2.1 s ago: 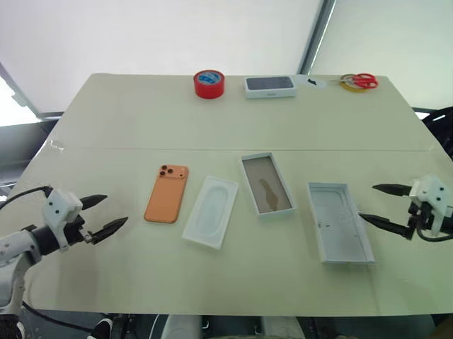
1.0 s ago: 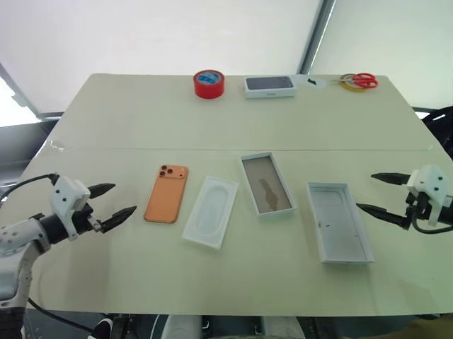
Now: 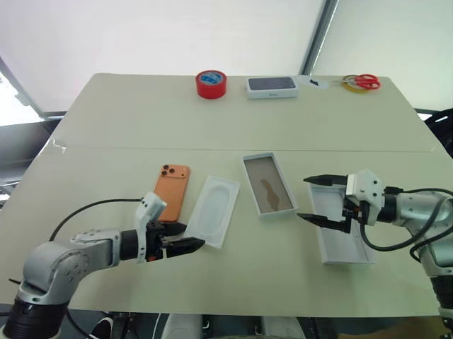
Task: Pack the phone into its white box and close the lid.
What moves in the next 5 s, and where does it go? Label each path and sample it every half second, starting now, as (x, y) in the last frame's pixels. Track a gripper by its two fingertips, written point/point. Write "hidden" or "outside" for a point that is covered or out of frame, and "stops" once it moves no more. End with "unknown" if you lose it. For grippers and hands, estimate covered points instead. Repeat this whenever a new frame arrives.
white insert tray: (212, 212) (212, 212) (214, 212) (214, 208) (214, 204) (214, 192) (214, 167) (214, 160) (223, 167) (239, 179) (248, 196)
white box base with brown interior: (270, 185) (270, 185) (270, 185) (270, 185) (270, 185) (270, 185) (270, 185) (259, 189) (251, 193) stops
left gripper: (188, 227)/(205, 242) (188, 227)/(206, 232) (194, 238)/(200, 238) (195, 234)/(200, 233) (196, 228)/(199, 227) (196, 216)/(198, 214) (198, 194)/(200, 192) (200, 188)/(202, 186) (209, 194)/(211, 191) (223, 204)/(226, 202) (229, 208)/(234, 204)
right gripper: (303, 180)/(297, 214) (304, 179)/(297, 213) (304, 177)/(296, 211) (303, 175)/(295, 209) (303, 174)/(295, 208) (293, 181)/(287, 215) (270, 206)/(270, 223) (255, 216)/(253, 221) (260, 208)/(258, 218) (285, 190)/(281, 206) (290, 179)/(285, 199)

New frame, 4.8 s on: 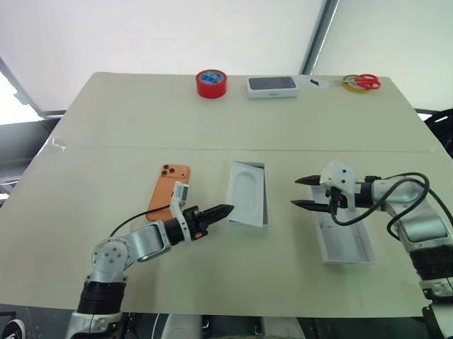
left gripper: (229, 210)/(234, 206) (223, 203)/(230, 202) (194, 193)/(208, 204) (177, 188)/(195, 206) (166, 186)/(185, 200) (136, 186)/(151, 190) (141, 191)/(152, 190) (152, 194)/(161, 191) (162, 193)/(171, 190) (170, 191)/(180, 187) (175, 192)/(178, 190)
right gripper: (294, 182)/(290, 201) (281, 178)/(276, 195) (257, 179)/(255, 187) (240, 176)/(240, 178) (234, 174)/(234, 176) (196, 181)/(196, 183) (179, 187)/(179, 189) (183, 187)/(183, 189) (187, 187)/(187, 189) stops

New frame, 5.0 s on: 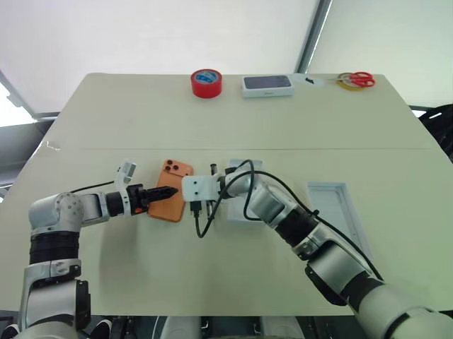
orange phone: (171, 190) (168, 189) (175, 185) (178, 181) (183, 175) (191, 165) (201, 160) (217, 178) (223, 179) (235, 184) (233, 186)
white insert tray: (246, 189) (245, 189) (245, 189) (248, 189) (244, 188) (237, 186) stops
white box base with brown interior: (246, 191) (245, 191) (245, 191) (248, 191) (244, 190) (237, 188) stops
left gripper: (175, 192)/(178, 190) (171, 192)/(174, 190) (177, 189)/(180, 187) (180, 185)/(182, 182) (185, 179)/(188, 176) (193, 170)/(196, 168) (203, 164)/(206, 162) (218, 182)/(221, 179) (225, 182)/(229, 179) (217, 183)/(228, 178) (202, 180)/(208, 178)
right gripper: (187, 188)/(187, 190) (189, 182)/(189, 185) (222, 198)/(225, 215) (237, 209)/(241, 229) (236, 211)/(238, 227) (230, 212)/(230, 222) (225, 209)/(223, 222) (273, 182)/(271, 203) (268, 175)/(265, 196) (266, 174)/(262, 194) (261, 178)/(258, 192)

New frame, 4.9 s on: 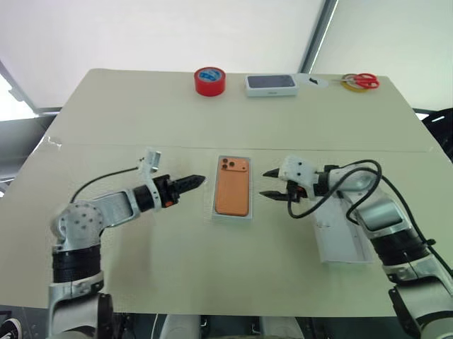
orange phone: (233, 186) (234, 186) (267, 207) (284, 216) (286, 217) (286, 217) (283, 216) stops
white insert tray: (233, 186) (234, 186) (268, 207) (284, 217) (287, 218) (287, 218) (284, 217) stops
white box base with brown interior: (233, 188) (234, 188) (268, 209) (284, 218) (287, 218) (287, 218) (284, 217) stops
white box lid with phone picture: (340, 222) (341, 223) (344, 225) (348, 226) (355, 226) (364, 225) (366, 224) (365, 223) (340, 206) (280, 164) (247, 181)
left gripper: (198, 179)/(206, 177) (215, 181)/(217, 181) (244, 204)/(246, 205) (260, 213)/(261, 214) (245, 206)/(249, 213) (202, 190)/(212, 211) (177, 189)/(186, 221) (178, 197)/(184, 233) (185, 196)/(190, 225) (193, 190)/(195, 199) (203, 186)/(205, 188)
right gripper: (262, 175)/(258, 193) (257, 188)/(257, 190) (288, 209)/(288, 212) (304, 218)/(304, 220) (312, 208)/(307, 214) (326, 188)/(311, 203) (337, 199)/(323, 219) (341, 216)/(326, 229) (315, 206)/(309, 208) (265, 166)/(262, 166) (240, 184)/(238, 183)

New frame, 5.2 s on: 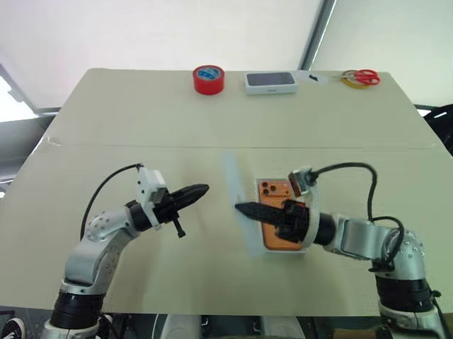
white box lid with phone picture: (242, 203) (243, 206) (275, 209) (280, 213) (284, 213) (287, 214) (289, 214) stops
left gripper: (208, 186)/(210, 187) (232, 205)/(234, 206) (260, 203)/(261, 204) (240, 207)/(241, 208) (255, 201)/(256, 202) (259, 200)/(260, 201) (261, 199)/(263, 201) (264, 198)/(266, 199) (268, 194)/(270, 195) (272, 189)/(274, 190) (274, 188)/(275, 189)
right gripper: (236, 206)/(234, 206) (236, 201)/(234, 201) (279, 189)/(277, 188) (293, 178)/(292, 179) (300, 189)/(299, 191) (305, 196)/(304, 198) (308, 204)/(308, 206) (308, 209)/(308, 212) (303, 208)/(303, 210) (298, 207)/(298, 209) (297, 207)/(296, 209)

